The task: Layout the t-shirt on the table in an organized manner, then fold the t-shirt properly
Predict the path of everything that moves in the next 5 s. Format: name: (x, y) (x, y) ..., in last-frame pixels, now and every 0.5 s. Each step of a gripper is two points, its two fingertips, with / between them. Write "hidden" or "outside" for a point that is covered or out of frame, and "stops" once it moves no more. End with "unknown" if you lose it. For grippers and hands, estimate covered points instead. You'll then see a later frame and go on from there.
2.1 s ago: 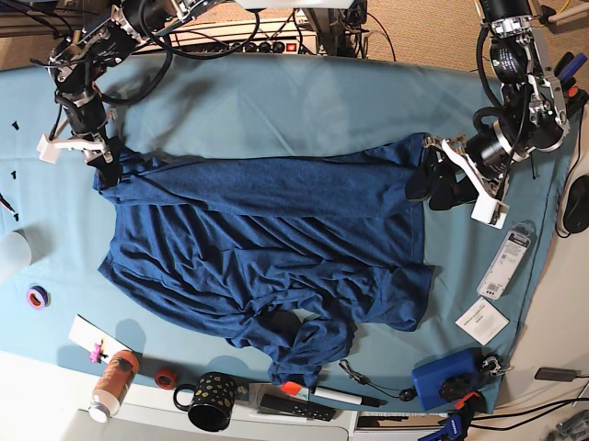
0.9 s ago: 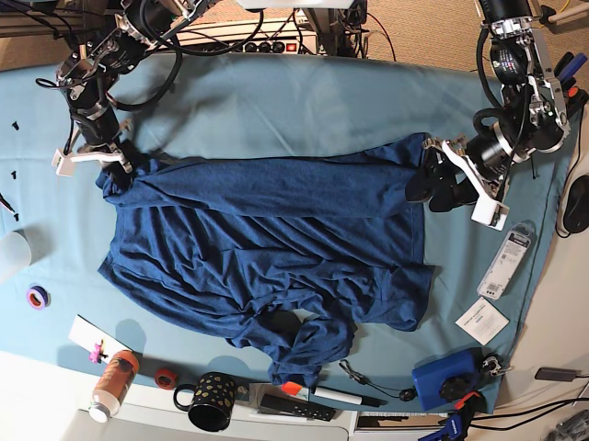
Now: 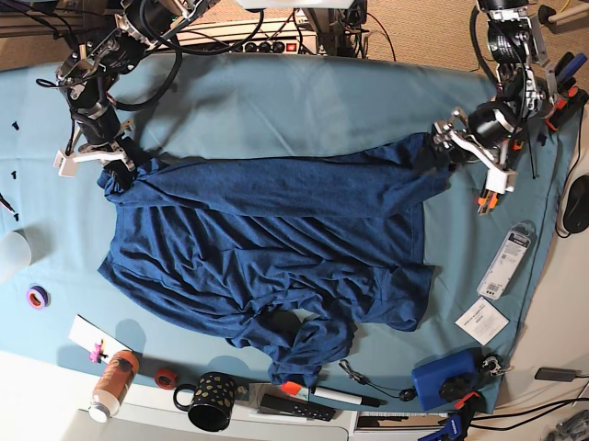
blue long-sleeved t-shirt: (273, 242) (273, 243) (274, 242) (274, 241) (268, 216) (264, 196) (263, 189) (261, 185) (259, 184) (254, 183) (250, 182)
robot's left gripper: (445, 173)/(423, 176) (402, 178)/(378, 176) (424, 188)/(410, 189) (416, 174)/(415, 174) (436, 146)/(435, 145) (433, 120)/(432, 120) (453, 115)/(452, 115) (453, 113)/(452, 113) (464, 119)/(448, 117) (465, 120)/(448, 118) (457, 122)/(448, 120)
robot's right gripper: (139, 179)/(137, 177) (141, 178)/(139, 177) (141, 178)/(139, 176) (140, 168)/(138, 167) (115, 134)/(113, 133) (116, 106)/(115, 105) (119, 96)/(117, 95) (120, 89)/(118, 88) (122, 95)/(109, 88) (98, 90)/(83, 82) (94, 87)/(78, 80)

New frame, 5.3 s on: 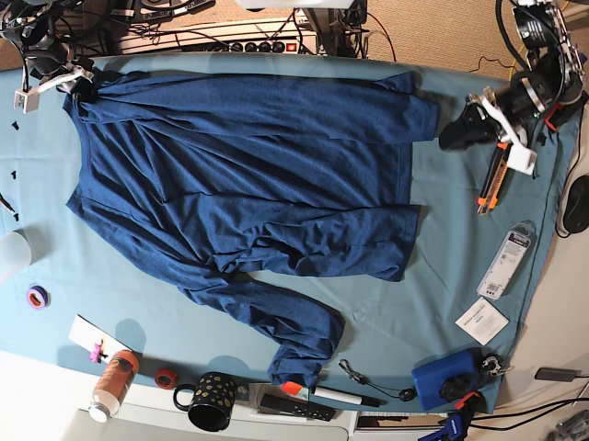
robot's left gripper: (450, 155)/(449, 154) (372, 119)/(371, 118) (375, 126)/(375, 126) (376, 126)/(375, 126) (373, 128)/(372, 127) (368, 153)/(363, 148) (391, 237)/(375, 224) (407, 263)/(393, 260) (389, 259)/(373, 254) (371, 266)/(366, 264) (375, 279)/(373, 278)
robot's right gripper: (94, 87)/(78, 80) (93, 88)/(78, 80) (84, 84)/(67, 77) (49, 94)/(31, 86) (37, 147)/(20, 139) (75, 160)/(60, 155) (94, 195)/(77, 192) (147, 201)/(127, 204) (145, 200)/(125, 202) (167, 193)/(147, 195) (190, 159)/(170, 160)

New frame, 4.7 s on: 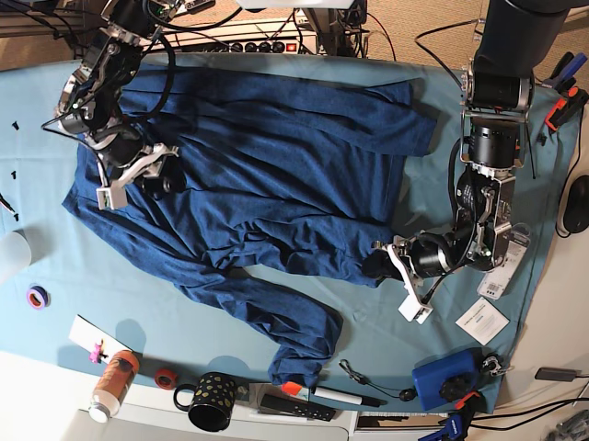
robot's left gripper: (369, 279)/(367, 278) (379, 282)/(377, 281) (389, 287)/(387, 287) (401, 288)/(385, 284) (386, 296)/(385, 296) (374, 335)/(373, 334) (389, 347)/(382, 346) (372, 335)/(365, 334) (383, 304)/(376, 303) stops
robot's right gripper: (186, 180)/(166, 182) (190, 154)/(171, 155) (190, 152)/(171, 154) (190, 152)/(171, 154) (190, 152)/(171, 154) (190, 152)/(171, 154) (190, 153)/(171, 154) (171, 170)/(151, 171) (114, 206)/(86, 207) (108, 236)/(86, 231) (141, 230)/(127, 233)

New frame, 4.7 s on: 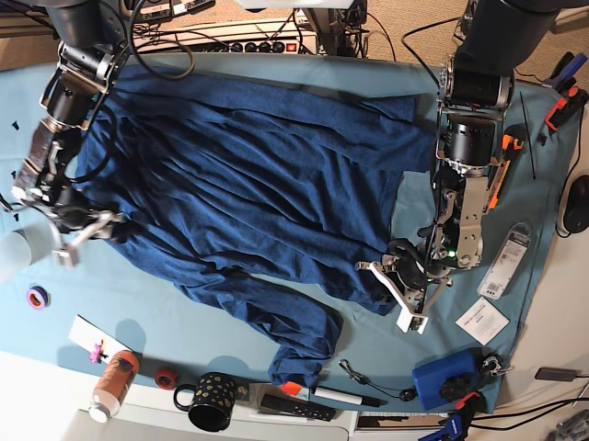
robot's left gripper: (382, 304)/(376, 303) (382, 304)/(376, 303) (382, 304)/(376, 303) (383, 304)/(376, 303) (391, 300)/(374, 297) (391, 300)/(374, 297) (391, 300)/(373, 297) (389, 298)/(372, 296) (427, 303)/(404, 306) (396, 299)/(376, 302) (373, 306)/(371, 307)
robot's right gripper: (129, 232)/(107, 230) (129, 233)/(127, 233) (95, 229)/(93, 230) (102, 259)/(83, 261) (85, 263)/(66, 257) (85, 225)/(66, 216) (108, 230)/(88, 225) (112, 230)/(110, 229) stops

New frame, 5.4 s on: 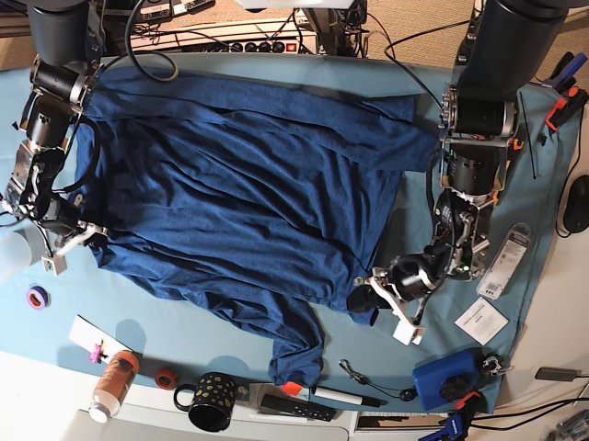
blue long-sleeved t-shirt: (238, 195) (238, 194) (238, 193) (237, 186) (236, 181) (235, 176) stops
robot's left gripper: (355, 314)/(354, 314) (363, 311)/(362, 311) (359, 302)/(358, 302) (360, 290)/(359, 290) (398, 273)/(397, 273) (394, 250)/(393, 249) (406, 251)/(405, 250) (404, 240)/(403, 240) (408, 241)/(397, 239) (418, 263)/(409, 261) (499, 286)/(490, 287)
robot's right gripper: (111, 233)/(109, 233) (109, 241)/(107, 240) (104, 231)/(102, 230) (90, 205)/(89, 205) (84, 195)/(82, 195) (85, 188)/(83, 188) (80, 186)/(78, 186) (81, 186)/(77, 185) (84, 197)/(70, 196) (79, 223)/(58, 221) (86, 271)/(65, 268)

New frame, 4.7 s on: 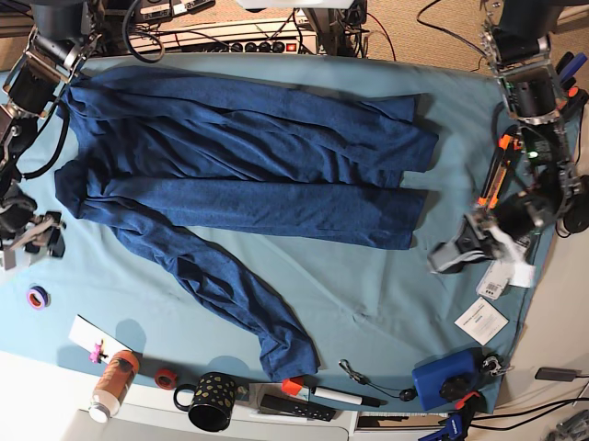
robot's left gripper: (445, 277)/(436, 275) (512, 288)/(503, 288) (525, 289)/(516, 289) (525, 289)/(515, 289) (525, 288)/(515, 288) (525, 288)/(515, 288) (524, 288)/(515, 289) (524, 288)/(514, 288) (524, 288)/(514, 288) (524, 288)/(514, 288) (502, 281)/(492, 280)
robot's right gripper: (67, 246)/(46, 244) (149, 266)/(125, 270) (158, 265)/(132, 270) (158, 256)/(156, 257) (156, 279)/(156, 279) (175, 263)/(147, 267) (211, 277)/(196, 278) (179, 286)/(176, 287) (207, 207)/(204, 209) (225, 160)/(208, 171) (213, 248)/(187, 251)

